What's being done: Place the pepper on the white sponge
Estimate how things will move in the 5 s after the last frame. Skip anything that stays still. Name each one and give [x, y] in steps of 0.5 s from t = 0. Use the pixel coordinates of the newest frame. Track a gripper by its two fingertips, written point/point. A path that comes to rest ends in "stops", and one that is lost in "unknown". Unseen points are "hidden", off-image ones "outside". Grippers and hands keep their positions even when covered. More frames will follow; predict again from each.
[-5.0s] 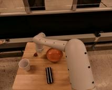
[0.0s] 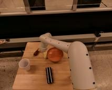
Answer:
robot's right gripper: [44, 62]/[38, 55] [44, 62]/[38, 55] [44, 61]/[38, 54] [44, 61]/[38, 54] [44, 60]/[37, 54] [44, 60]/[37, 54] [43, 59]/[37, 54] [42, 58]/[38, 55] [43, 60]/[36, 53] [43, 59]/[36, 53] [43, 58]/[35, 52]

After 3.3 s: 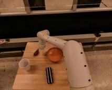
robot's right gripper: [42, 58]/[38, 55] [43, 59]/[37, 54] [43, 59]/[36, 53] [43, 58]/[36, 52] [42, 57]/[35, 52] [41, 57]/[33, 52] [41, 58]/[32, 54] [40, 58]/[32, 54] [38, 58]/[34, 56] [37, 57]/[36, 56] [37, 55]/[37, 55]

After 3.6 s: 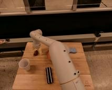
red pepper: [37, 52] [37, 52] [37, 52] [37, 51] [38, 49] [39, 47] [42, 46] [44, 45] [46, 44] [48, 44] [52, 43]
robot's right gripper: [40, 58]/[33, 55] [37, 57]/[35, 56] [37, 56]/[36, 56] [37, 55]/[37, 55] [38, 54]/[38, 53] [40, 52]/[39, 51] [42, 50]/[42, 50] [45, 49]/[44, 49] [47, 49]/[46, 48] [48, 49]/[48, 48] [52, 48]/[51, 48]

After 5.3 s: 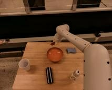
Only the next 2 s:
red pepper: [54, 43] [57, 43] [60, 43] [63, 44] [64, 44]
robot's right gripper: [54, 48]/[54, 47] [57, 48]/[57, 47] [60, 48]/[60, 48] [63, 49]/[63, 48] [65, 49]/[65, 49]

